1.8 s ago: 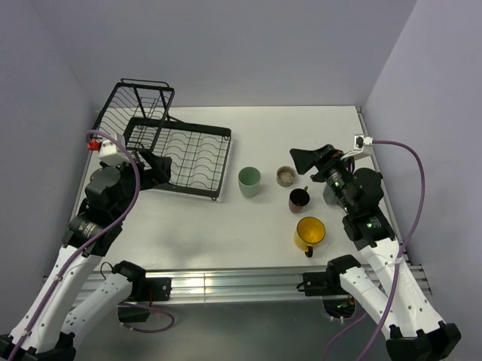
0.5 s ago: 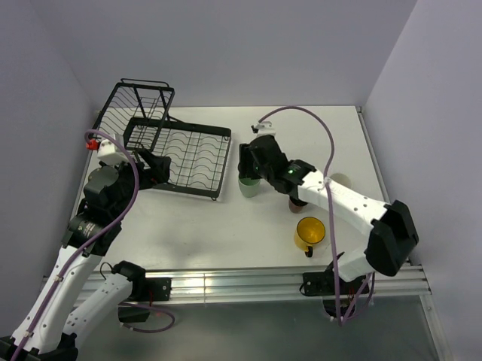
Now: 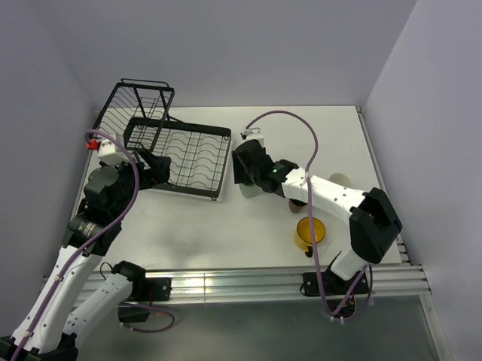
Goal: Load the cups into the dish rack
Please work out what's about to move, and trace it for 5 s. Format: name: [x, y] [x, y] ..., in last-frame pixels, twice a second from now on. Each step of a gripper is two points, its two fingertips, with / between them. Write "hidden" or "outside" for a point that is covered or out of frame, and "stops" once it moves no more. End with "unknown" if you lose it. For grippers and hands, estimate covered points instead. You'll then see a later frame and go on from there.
light green cup: [249, 182] [249, 182] [249, 182] [250, 175] [241, 162] [235, 153] [231, 149] [230, 149] [227, 143] [211, 114] [211, 116]
robot's left gripper: [143, 163]/[168, 157] [143, 163]/[169, 157] [144, 163]/[169, 157] [149, 163]/[174, 158] [184, 153]/[203, 149] [208, 145]/[221, 143] [218, 147]/[229, 147] [222, 151]/[230, 150] [220, 150]/[229, 149] [192, 109]/[211, 105] [199, 116]/[219, 116]
robot's right gripper: [237, 174]/[252, 172] [235, 181]/[248, 178] [238, 184]/[245, 182] [246, 174]/[246, 174] [249, 146]/[249, 146] [239, 146]/[239, 146] [237, 143]/[237, 143] [237, 143]/[237, 143] [244, 140]/[244, 141] [274, 139]/[282, 143] [275, 150]/[286, 154]

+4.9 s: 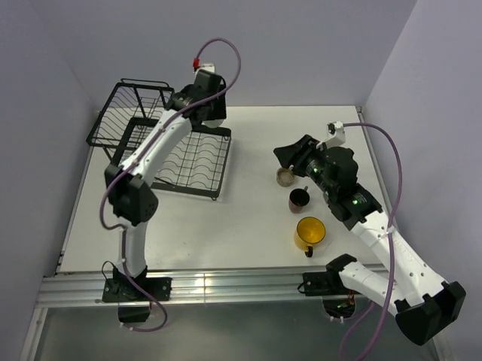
light green cup: [212, 114] [203, 128] [196, 139] [195, 140] [194, 141] [193, 141] [192, 141] [192, 139] [191, 138] [190, 138] [185, 136]
robot's left gripper: [199, 113]/[219, 112] [189, 132]/[207, 133] [186, 135]/[204, 136] [185, 138]/[203, 138] [184, 137]/[203, 137] [181, 138]/[201, 138] [179, 132]/[200, 132] [201, 141]/[208, 141] [207, 155]/[207, 155] [201, 143]/[201, 143] [199, 140]/[199, 140]
robot's right gripper: [276, 149]/[287, 153] [271, 152]/[282, 156] [270, 154]/[280, 157] [267, 155]/[278, 159] [265, 157]/[276, 160] [264, 157]/[275, 160] [264, 158]/[275, 161] [265, 157]/[276, 160] [266, 155]/[277, 157] stops

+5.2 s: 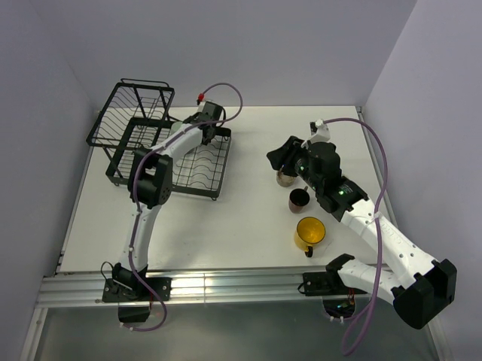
light green cup: [182, 136] [176, 138] [171, 136] [168, 135] [167, 135] [161, 134] [155, 132] stops
robot's left gripper: [194, 140]/[194, 140] [185, 135]/[185, 135] [180, 137]/[180, 137] [186, 141]/[186, 141] [182, 149]/[182, 149] [174, 141]/[174, 141] [169, 137]/[169, 137] [166, 137]/[166, 137] [179, 132]/[180, 132] [199, 139]/[214, 137] [203, 158]/[223, 156]
robot's right gripper: [268, 154]/[279, 156] [268, 154]/[278, 156] [268, 155]/[279, 158] [271, 154]/[281, 156] [271, 154]/[282, 156] [271, 154]/[282, 157] [271, 156]/[282, 158] [271, 157]/[282, 159] [274, 157]/[285, 159] [284, 161]/[297, 164] [274, 159]/[285, 161]

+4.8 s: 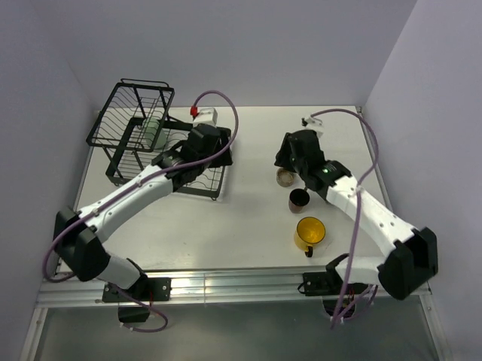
small speckled beige cup: [285, 177] [285, 177] [285, 177] [285, 176] [276, 164] [254, 154] [239, 156] [235, 156] stops
robot's left gripper: [212, 154]/[230, 153] [197, 160]/[217, 158] [196, 166]/[216, 164] [196, 170]/[216, 168] [198, 171]/[219, 169] [203, 159]/[219, 155] [218, 153]/[228, 157] [219, 156]/[229, 163] [224, 157]/[232, 166] [230, 159]/[239, 168] [231, 156]/[240, 164]
robot's right gripper: [278, 156]/[290, 159] [274, 163]/[284, 166] [273, 171]/[282, 173] [273, 174]/[280, 175] [272, 168]/[272, 168] [249, 146]/[249, 146] [237, 151]/[237, 151] stops

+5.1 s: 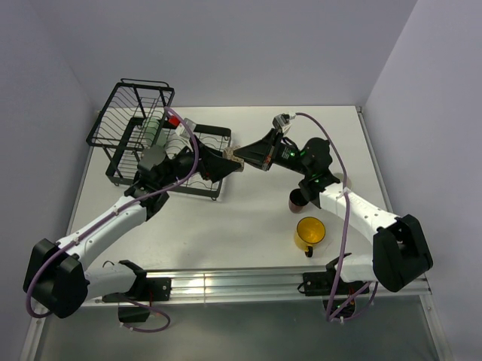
small speckled beige cup: [233, 159] [233, 161] [230, 161] [218, 137] [213, 135] [202, 138] [195, 141] [194, 143] stops
robot's left gripper: [231, 156]/[239, 163] [231, 158]/[239, 165] [228, 159]/[237, 165] [213, 147]/[227, 150] [202, 129]/[221, 128] [192, 139]/[210, 138] [186, 144]/[203, 143] [185, 142]/[202, 141] [183, 143]/[202, 141] [187, 135]/[206, 134] [205, 135]/[213, 135]
robot's right gripper: [233, 153]/[233, 153] [233, 154]/[233, 154] [235, 153]/[236, 157] [257, 149]/[262, 154] [269, 151]/[276, 155] [269, 156]/[277, 159] stops

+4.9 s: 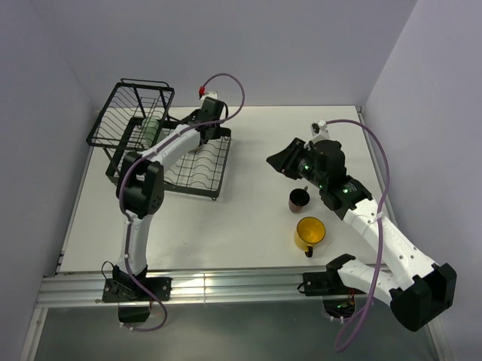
small speckled beige cup: [192, 144] [192, 144] [182, 143] [178, 142] [176, 142] hidden hidden hidden hidden hidden hidden
robot's left gripper: [204, 134]/[213, 134] [205, 140]/[210, 140] [188, 136]/[193, 135] [183, 133]/[189, 132] [183, 134]/[194, 132] [178, 135]/[194, 133] [169, 135]/[187, 132] [168, 134]/[186, 131] [167, 138]/[185, 135] stops

